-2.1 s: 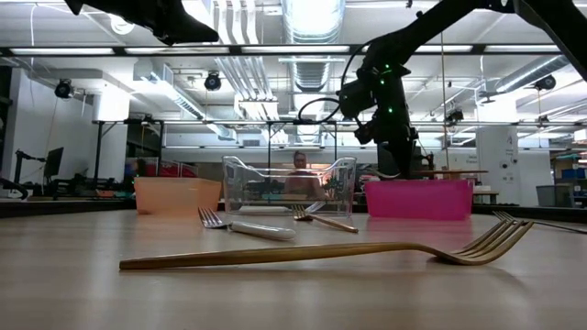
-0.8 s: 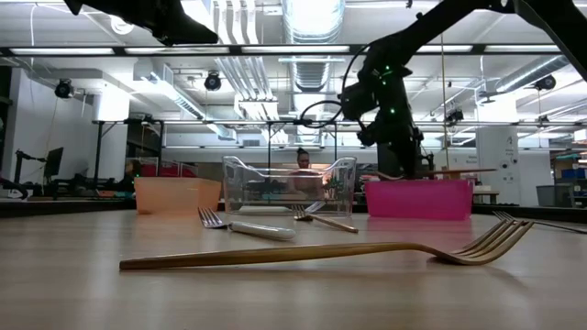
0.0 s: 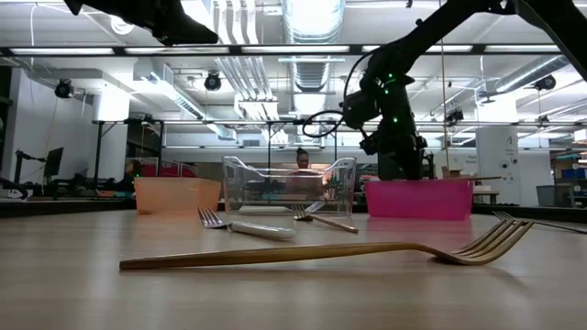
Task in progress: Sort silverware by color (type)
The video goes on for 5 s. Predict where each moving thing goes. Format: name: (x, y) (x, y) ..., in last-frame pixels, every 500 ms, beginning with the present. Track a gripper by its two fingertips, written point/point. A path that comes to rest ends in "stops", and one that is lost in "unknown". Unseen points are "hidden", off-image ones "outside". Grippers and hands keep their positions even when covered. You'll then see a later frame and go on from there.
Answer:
copper fork: (437, 182) (434, 182) (432, 189) (430, 194) stops
robot's left gripper: (217, 42)/(216, 41) (217, 42)/(216, 41) (217, 42)/(216, 41) (217, 42)/(216, 41) (214, 50)/(213, 47) (208, 85)/(209, 81) (214, 105)/(215, 100) (219, 103)/(221, 98) stops
robot's right gripper: (415, 186)/(416, 186) (413, 186)/(413, 186) (412, 186)/(412, 186) (408, 186)/(411, 184) (392, 156)/(394, 156) (352, 113)/(353, 113) (363, 129)/(364, 130) (424, 155)/(426, 156) (463, 167)/(475, 169) (549, 215)/(565, 210) (529, 222)/(546, 219)

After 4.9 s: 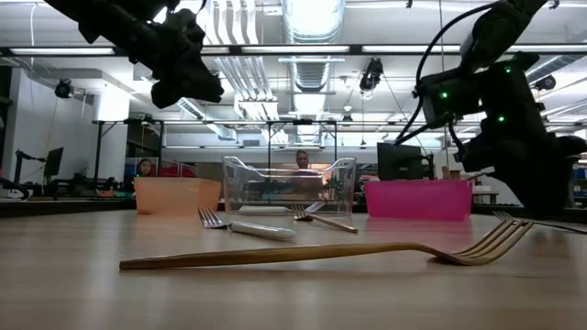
black fork: (543, 224) (538, 224) (529, 224) (423, 157) (317, 91) (303, 86) (298, 85) (298, 85) (298, 84) (294, 78) (270, 45)
robot's left gripper: (219, 100)/(221, 95) (220, 100)/(221, 95) (223, 96)/(225, 91) (236, 75)/(237, 69) (259, 65)/(261, 59) (281, 58)/(284, 48) (289, 64)/(294, 54) (307, 59)/(313, 50) (307, 58)/(307, 58) (303, 61)/(303, 61) (279, 17)/(279, 17)
robot's right gripper: (544, 220)/(560, 216) (529, 232)/(541, 231) (524, 228)/(524, 228) (406, 159)/(406, 160) (313, 80)/(313, 80) (302, 80)/(302, 80) (297, 81)/(297, 81) (297, 80)/(297, 80) (297, 80)/(297, 80) (295, 71)/(304, 77) (288, 47)/(287, 59)

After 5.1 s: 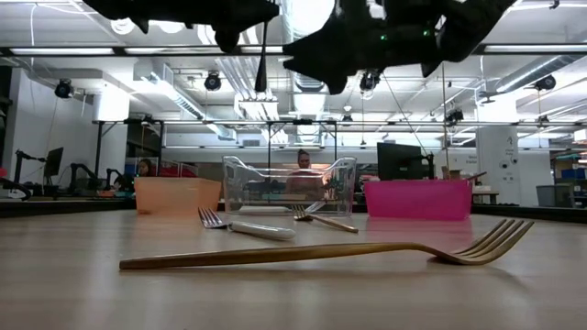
black fork: (265, 39) (270, 36) (270, 33) (271, 36) (266, 114) (318, 213) (339, 222) stops
robot's left gripper: (278, 12)/(278, 12) (282, 10)/(282, 10) (282, 7)/(282, 7) (281, 12)/(281, 12) (275, 38)/(279, 29) (256, 46)/(260, 36) (259, 89)/(262, 81) (293, 111)/(291, 107) (314, 155)/(313, 157) (328, 205)/(324, 209) (323, 221)/(319, 225)
robot's right gripper: (283, 51)/(283, 63) (264, 57)/(266, 68) (247, 65)/(250, 71) (252, 78)/(252, 78) (256, 86)/(256, 86) (258, 94)/(258, 94) (282, 96)/(282, 96) (332, 89)/(332, 89) (347, 96)/(347, 96) (350, 101)/(350, 101) (349, 104)/(349, 104)

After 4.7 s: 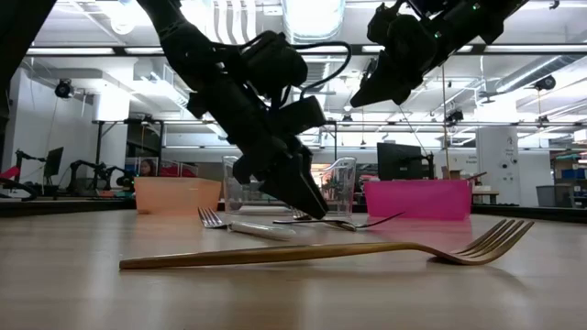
black fork: (338, 222) (338, 222) (339, 221) (338, 221) (318, 192) (271, 135) (217, 126) (181, 139) (178, 159) (177, 169) (176, 179)
robot's left gripper: (325, 210)/(322, 215) (323, 224)/(320, 227) (323, 226)/(321, 227) (322, 226)/(322, 226) (307, 192)/(307, 192) (266, 136)/(266, 136) (205, 117)/(205, 117) (177, 140)/(177, 140) (176, 164)/(176, 164) (173, 174)/(173, 174) (171, 179)/(171, 179)
robot's right gripper: (351, 104)/(351, 104) (349, 104)/(349, 104) (349, 104)/(349, 104) (349, 104)/(349, 104) (349, 104)/(349, 104) (340, 91)/(340, 91) (329, 69)/(329, 69) (334, 87)/(334, 87) (341, 93)/(341, 93) (343, 97)/(343, 97) (341, 90)/(341, 90)

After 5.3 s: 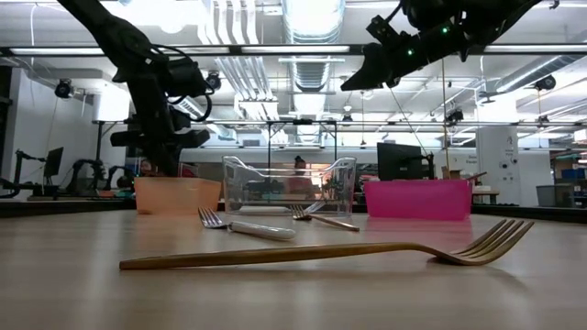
black fork: (176, 185) (176, 188) (176, 201) stops
robot's left gripper: (173, 178)/(173, 178) (174, 177)/(174, 177) (178, 175)/(178, 175) (177, 175)/(178, 176) (177, 175)/(178, 175) (176, 175)/(179, 176) (205, 164)/(206, 165) (265, 97)/(265, 96) (256, 59)/(256, 59) (248, 57)/(248, 57) (248, 57)/(248, 57)
robot's right gripper: (341, 88)/(341, 88) (341, 88)/(341, 88) (341, 88)/(341, 88) (341, 88)/(341, 88) (341, 88)/(341, 88) (341, 88)/(341, 88) (340, 88)/(340, 88) (331, 75)/(331, 75) (321, 32)/(321, 32) (303, 4)/(303, 4) (311, 62)/(311, 62)

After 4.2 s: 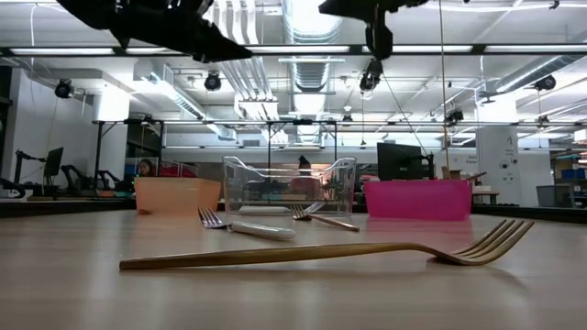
robot's left gripper: (252, 56)/(251, 56) (248, 57)/(248, 57) (248, 58)/(248, 57) (247, 60)/(247, 60) (246, 63)/(246, 62) (237, 77)/(236, 76) (224, 65)/(223, 65) (226, 71)/(226, 71) stops
robot's right gripper: (319, 11)/(319, 11) (294, 18)/(294, 18) (332, 78)/(332, 78) (363, 59)/(363, 59) (424, 27)/(424, 27) (443, 29)/(443, 29) outside (585, 123)/(585, 123) (491, 102)/(489, 105) (439, 89)/(417, 119) (445, 191)/(403, 192)

